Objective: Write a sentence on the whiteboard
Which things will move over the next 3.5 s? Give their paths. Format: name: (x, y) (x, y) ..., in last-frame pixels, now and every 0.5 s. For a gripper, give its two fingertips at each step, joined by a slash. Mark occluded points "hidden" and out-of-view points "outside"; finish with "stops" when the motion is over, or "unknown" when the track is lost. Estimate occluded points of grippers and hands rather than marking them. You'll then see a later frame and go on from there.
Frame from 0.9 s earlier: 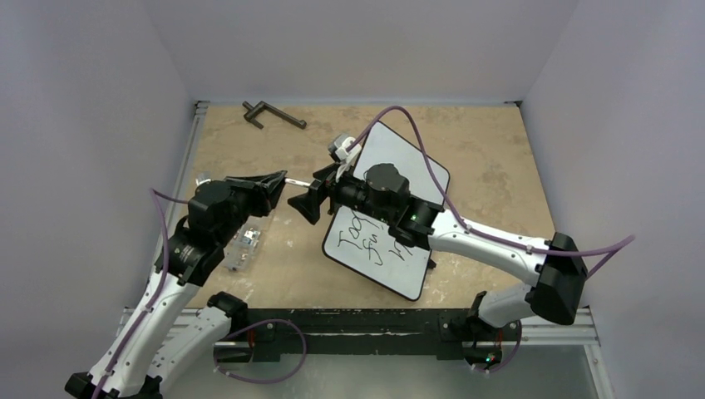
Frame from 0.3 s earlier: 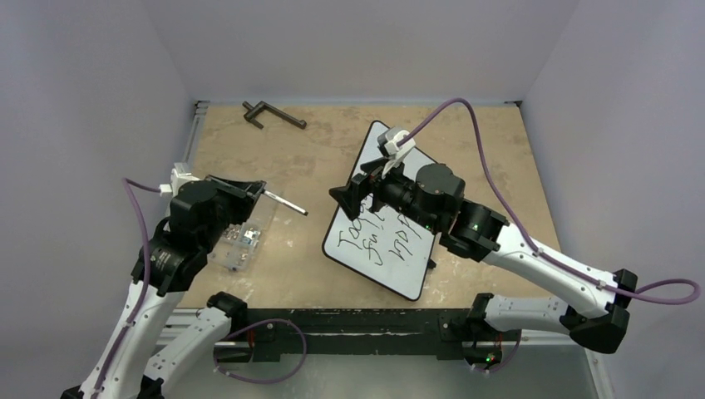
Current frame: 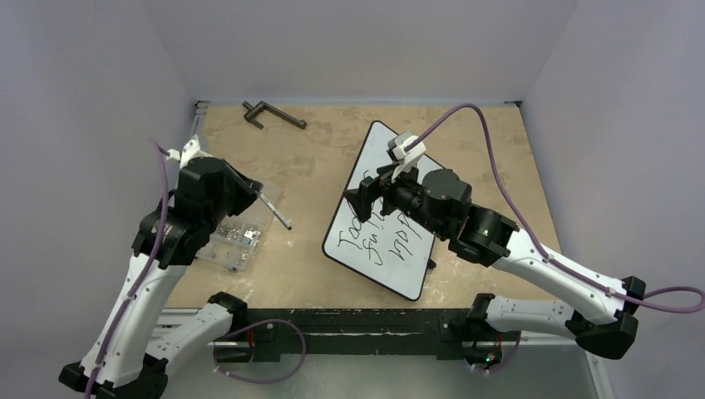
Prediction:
white marker with black cap: (273, 208) (276, 230) (279, 237) stops
robot's left gripper: (257, 187)/(260, 185) (269, 209)/(272, 208) (285, 221)/(289, 221) (288, 224)/(291, 224) (273, 221)/(299, 219) (238, 178)/(276, 174) (226, 178)/(266, 179) (216, 178)/(257, 179)
robot's right gripper: (345, 191)/(377, 169) (362, 196)/(397, 179) (373, 197)/(408, 183) (376, 200)/(411, 187) (376, 200)/(411, 187) (374, 200)/(408, 185) (380, 207)/(412, 192) (395, 217)/(424, 204)

